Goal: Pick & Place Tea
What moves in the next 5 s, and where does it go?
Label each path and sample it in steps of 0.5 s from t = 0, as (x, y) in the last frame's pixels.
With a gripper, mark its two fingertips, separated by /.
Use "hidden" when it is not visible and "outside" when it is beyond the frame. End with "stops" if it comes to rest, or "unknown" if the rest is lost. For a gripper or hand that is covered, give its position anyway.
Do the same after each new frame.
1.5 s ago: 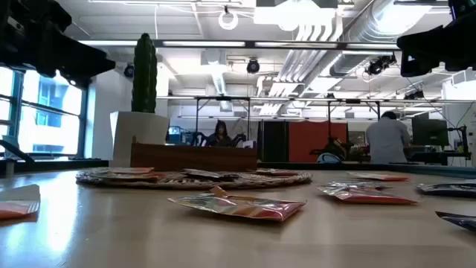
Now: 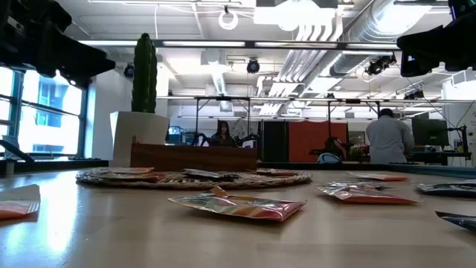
robot's left gripper: (113, 66)/(104, 58) (113, 66)/(104, 58) (113, 66)/(104, 58) (113, 66)/(104, 58) (113, 66)/(104, 58) (116, 59)/(107, 52) (111, 64)/(100, 56) (117, 50)/(109, 41) (123, 24)/(118, 12) (140, 31)/(141, 25) (146, 34)/(148, 28)
robot's right gripper: (400, 42)/(398, 42) (400, 42)/(398, 42) (400, 42)/(398, 42) (400, 42)/(398, 42) (400, 42)/(398, 42) (413, 29)/(412, 30) (422, 2)/(420, 3) (386, 9)/(386, 10) (347, 67)/(344, 69) (372, 151)/(366, 150) (363, 182)/(359, 180)

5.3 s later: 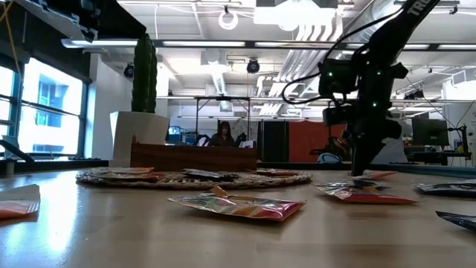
white and orange tea packet: (371, 176) (314, 158) (256, 140) (233, 138) (234, 150) (237, 155) stops
white and orange tea packet: (129, 170) (129, 170) (129, 170) (129, 170) (129, 170) (129, 170) (129, 170) (129, 170) (129, 170) (124, 171) (119, 170)
multicolored foil tea packet: (128, 176) (128, 176) (128, 176) (128, 176) (128, 176) (128, 176) (128, 176) (128, 176) (131, 177) (135, 178) (141, 179)
robot's left gripper: (144, 34)/(147, 29) (144, 34)/(147, 29) (144, 34)/(147, 29) (144, 34)/(147, 29) (144, 34)/(147, 29) (144, 35)/(147, 29) (145, 34)/(147, 28) (112, 93)/(120, 84) (93, 148)/(107, 142) (89, 164)/(104, 158) (84, 171)/(100, 166)
robot's right gripper: (364, 182)/(364, 182) (282, 95)/(282, 95) (236, 108)/(236, 108) (234, 125)/(234, 125) (232, 127)/(232, 122) (189, 95)/(188, 94) (169, 86)/(166, 84) (145, 152)/(145, 146) (147, 173)/(146, 167) (145, 174)/(145, 168) (142, 172)/(140, 167)

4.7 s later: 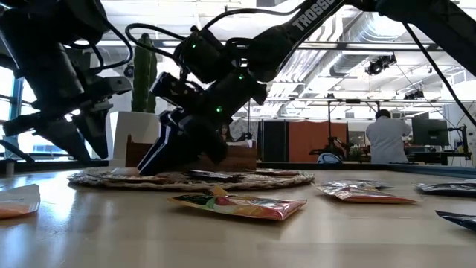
white and orange tea packet: (121, 171) (118, 170) (115, 168) (134, 124) (187, 114) (219, 124) (225, 134) (225, 143) (228, 147) (232, 149) (235, 150)
wooden tea box: (191, 156) (196, 157) (200, 157) (202, 157) (202, 157) (202, 157) (200, 157) stops
round woven placemat: (191, 179) (196, 179) (202, 179) stops
multicolored foil tea packet: (136, 179) (144, 179) (151, 179) stops
dark foil tea packet: (214, 176) (220, 176) (225, 176) stops
red foil tea packet: (276, 172) (280, 172) (285, 173) stops
robot's left gripper: (90, 163)/(105, 158) (84, 180)/(100, 175) (96, 175)/(97, 175) (121, 114)/(121, 114) (181, 104)/(181, 104) (214, 116)/(214, 116) (221, 117)/(221, 117) (219, 138)/(219, 138) (230, 121)/(230, 121) (226, 121)/(227, 123) (217, 97)/(217, 97)
robot's right gripper: (142, 172)/(140, 168) (142, 172)/(140, 167) (142, 172)/(140, 167) (188, 131)/(186, 126) (280, 94)/(277, 94) (290, 81)/(290, 82) (289, 93)/(289, 94) (289, 98)/(289, 98) (289, 97)/(289, 97) (290, 98)/(290, 98) (258, 109)/(258, 109)

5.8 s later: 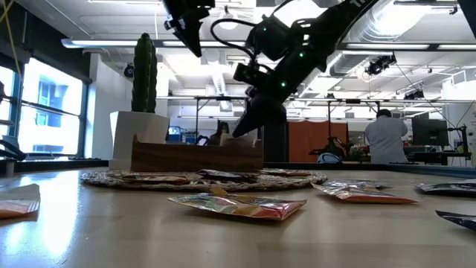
white and orange tea packet: (237, 147) (235, 145) (234, 145) (234, 146) (236, 149) (235, 150) (236, 137) (233, 133) (234, 143) (237, 156) (237, 156)
robot's left gripper: (200, 57)/(200, 57) (197, 56)/(197, 56) (189, 56)/(189, 56) (174, 47)/(174, 47) (158, 79)/(158, 79) stops
robot's right gripper: (235, 136)/(235, 136) (231, 123)/(231, 123) (243, 124)/(243, 124) (247, 142)/(244, 137) (251, 150)/(250, 148) (246, 145)/(246, 145) (244, 123)/(244, 123) (240, 120)/(240, 120) (248, 128)/(248, 128) (246, 127)/(246, 127) (256, 106)/(255, 105)

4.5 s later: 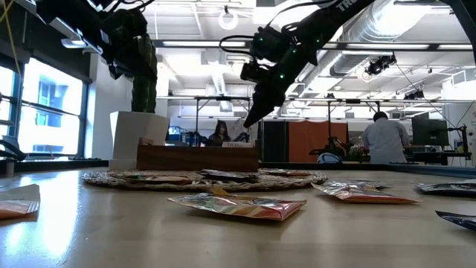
white and orange tea packet: hidden hidden hidden hidden hidden hidden hidden (459, 180) (381, 155) (254, 89) (228, 127)
robot's right gripper: (246, 127)/(246, 127) (256, 106)/(255, 105) (337, 76)/(332, 80) (453, 116)/(440, 121) outside outside/(470, 168) outside outside (355, 138)/(355, 138) (261, 88)/(261, 88) (237, 121)/(237, 121)

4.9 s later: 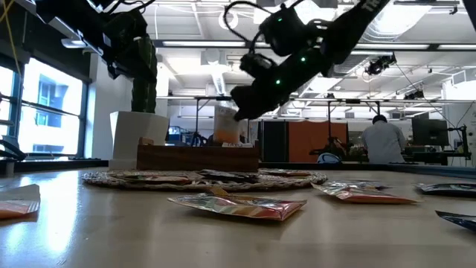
white and orange tea packet: (227, 125) (231, 135) (235, 145) stops
robot's left gripper: (157, 81)/(157, 81) (157, 81)/(157, 81) (157, 81)/(157, 81) (157, 81)/(157, 81) (157, 81)/(157, 81) (157, 81)/(157, 81) (163, 72)/(163, 72) (162, 75)/(162, 74) (128, 42)/(128, 42) (112, 42)/(112, 41) (113, 44)/(113, 43)
robot's right gripper: (236, 119)/(236, 119) (246, 131)/(246, 131) (245, 132)/(248, 131) (237, 128)/(241, 126) (232, 113)/(233, 113) (213, 86)/(212, 87) (198, 46)/(195, 52) (141, 36)/(139, 46) (40, 92)/(46, 102) (26, 158)/(35, 163) (20, 188)/(31, 190)

